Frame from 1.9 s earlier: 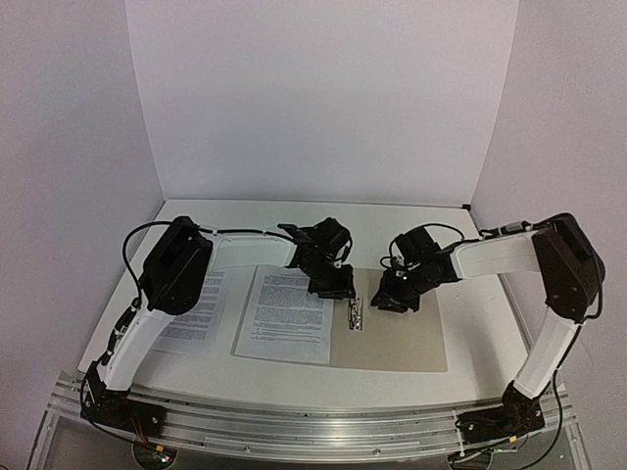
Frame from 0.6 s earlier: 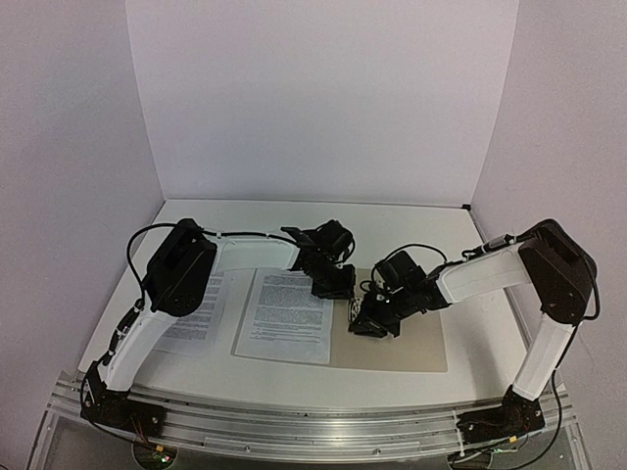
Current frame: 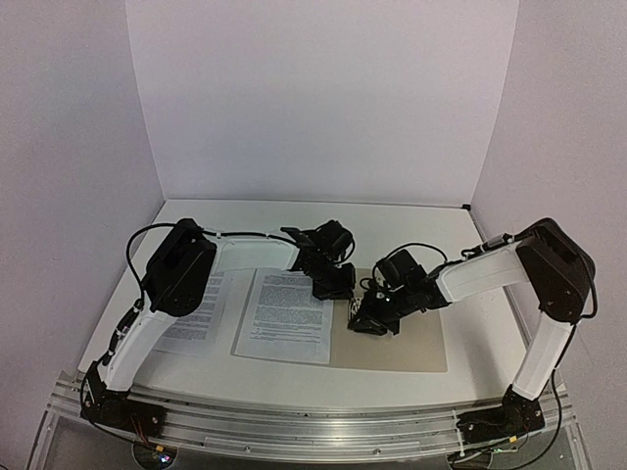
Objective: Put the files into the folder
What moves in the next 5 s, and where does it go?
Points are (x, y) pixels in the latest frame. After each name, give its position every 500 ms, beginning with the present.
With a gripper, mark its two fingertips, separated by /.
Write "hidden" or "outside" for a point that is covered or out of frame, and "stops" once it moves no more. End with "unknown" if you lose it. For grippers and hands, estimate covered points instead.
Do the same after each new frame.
robot's right gripper: (350, 325)/(355, 328) (349, 324)/(354, 327) (350, 327)/(352, 328) (346, 328)/(348, 329) (346, 330)/(346, 330) (348, 331)/(348, 331) (357, 330)/(357, 330) (360, 329)/(360, 329) (366, 327)/(366, 327) (366, 326)/(366, 326) (376, 319)/(376, 320)

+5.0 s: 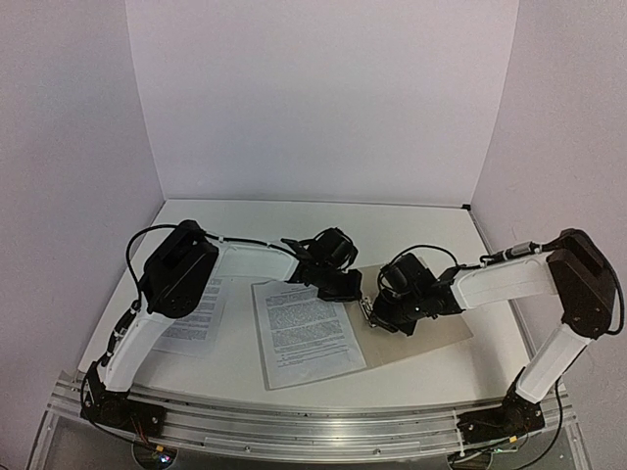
beige folder with metal clip: (353, 318) (348, 318) (346, 317) (346, 317) (344, 316) (345, 316) (347, 317) (346, 316) (343, 314) (342, 310) (343, 308)
robot's left gripper: (356, 299)/(356, 299) (354, 299)/(355, 299) (354, 299)/(355, 299) (353, 299)/(354, 299) (352, 299)/(353, 299) (352, 299)/(353, 299) (352, 299)/(352, 299) (351, 296)/(352, 296) (348, 295)/(348, 295) (348, 292)/(348, 292) (347, 289)/(347, 290)
robot's right gripper: (376, 320)/(376, 320) (382, 318)/(388, 322) (355, 319)/(367, 325) (351, 323)/(355, 325) (352, 325)/(352, 325) (354, 327)/(354, 327) (360, 325)/(360, 325) (360, 326)/(360, 326) (358, 325)/(358, 325) (357, 318)/(358, 318) (356, 319)/(357, 319)

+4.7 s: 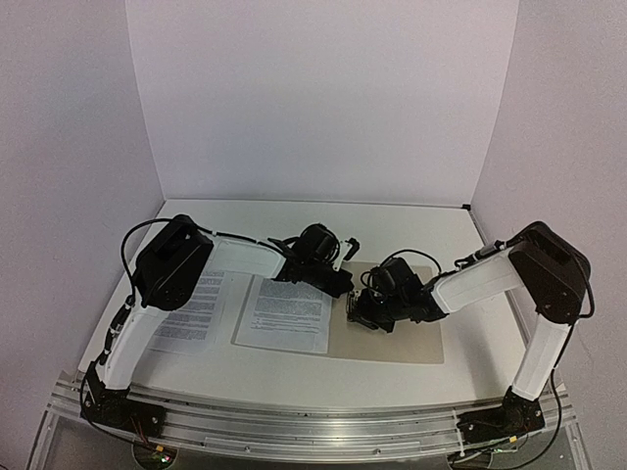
beige folder with metal clip: (342, 308) (343, 308) (345, 308) (342, 307) (337, 307) stops
robot's left gripper: (347, 290)/(348, 290) (346, 288)/(347, 289) (347, 287)/(347, 287) (345, 286)/(346, 286) (343, 284)/(343, 284) (339, 287)/(341, 288) (346, 247)/(350, 250) (253, 257)/(262, 261) (238, 281)/(245, 290) (230, 319)/(231, 335) (238, 330)/(238, 348)
robot's right gripper: (356, 320)/(356, 320) (357, 317)/(359, 318) (372, 310)/(373, 311) (396, 308)/(401, 309) (372, 294)/(380, 296) (366, 295)/(375, 297) (348, 312)/(351, 313) (324, 285)/(326, 286) (349, 248)/(352, 249) (343, 311)/(343, 311) (336, 307)/(336, 307)

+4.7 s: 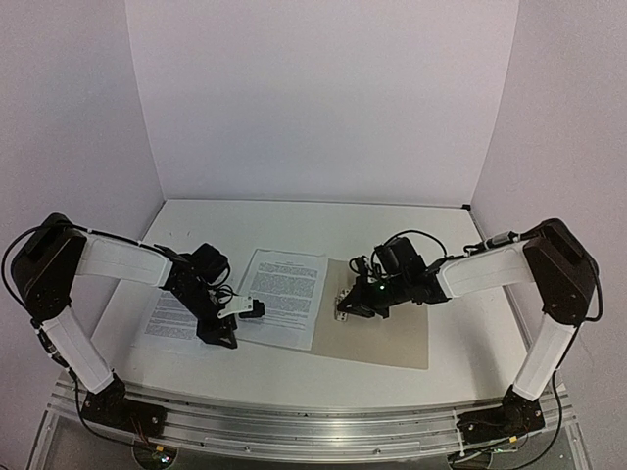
robot's left gripper: (235, 328)/(234, 346) (239, 330)/(238, 348) (239, 331)/(239, 349) (257, 291)/(259, 307) (245, 319)/(247, 335) (247, 320)/(248, 336) (248, 321)/(249, 337) (248, 327)/(250, 342) (232, 255)/(253, 271) (126, 280)/(153, 270) (137, 305)/(157, 299)
robot's right gripper: (340, 308)/(340, 308) (331, 291)/(332, 291) (343, 235)/(343, 235) (359, 293)/(359, 293) (339, 309)/(339, 309) (330, 290)/(330, 290) (334, 271)/(334, 271) (334, 264)/(335, 265) (322, 237)/(334, 245) (207, 276)/(232, 287) (205, 297)/(231, 307)

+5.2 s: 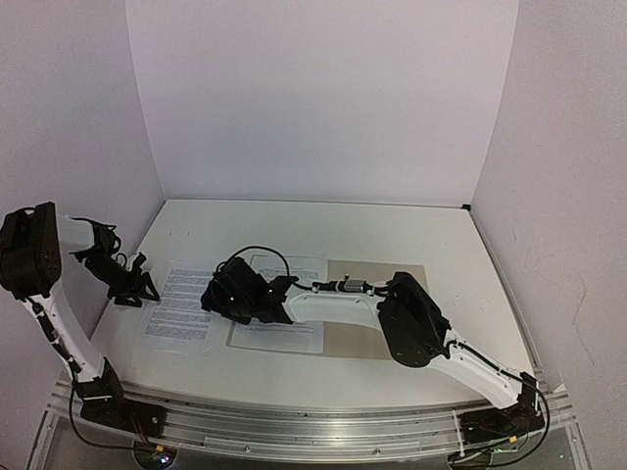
printed paper sheet: (184, 305) (184, 304) (187, 301) (194, 301) (215, 275) (300, 241) (368, 279) (401, 301) (395, 302) (390, 301) (388, 301)
robot's left gripper: (141, 304)/(158, 298) (149, 300)/(163, 296) (160, 297)/(166, 295) (160, 297)/(165, 294) (155, 264)/(162, 261) (205, 267)/(213, 268) (262, 290)/(270, 296) (269, 300)/(277, 306) stops
robot's right gripper: (204, 300)/(229, 309) (197, 299)/(220, 309) (198, 298)/(215, 308) (209, 307)/(211, 308) (216, 263)/(218, 264) (345, 214)/(347, 216) (419, 267)/(422, 269) (414, 286)/(416, 288) (408, 290)/(410, 292) (406, 289)/(407, 291) (402, 293)/(403, 295)

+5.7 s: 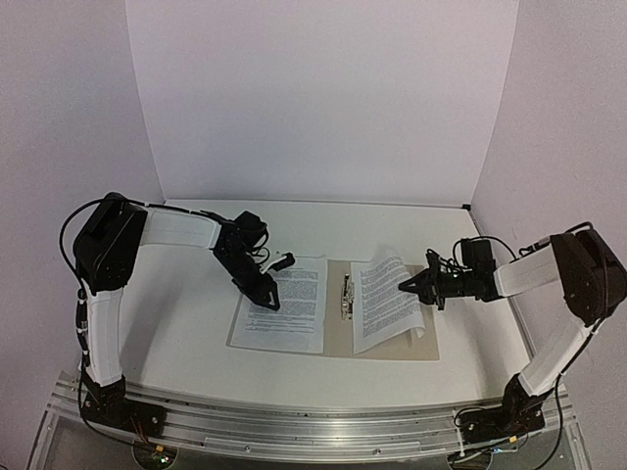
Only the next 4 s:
printed paper sheet: (386, 300) (380, 302) (379, 303) (381, 300) (382, 299) (383, 299) (388, 300) (393, 306) (395, 309)
robot's right gripper: (400, 286)/(401, 289) (401, 294)/(401, 296) (393, 296)/(395, 299) (396, 297)/(402, 305) (388, 292)/(401, 299) (388, 284)/(406, 290) (384, 283)/(417, 289) (391, 278)/(426, 282) (417, 285)/(449, 292)

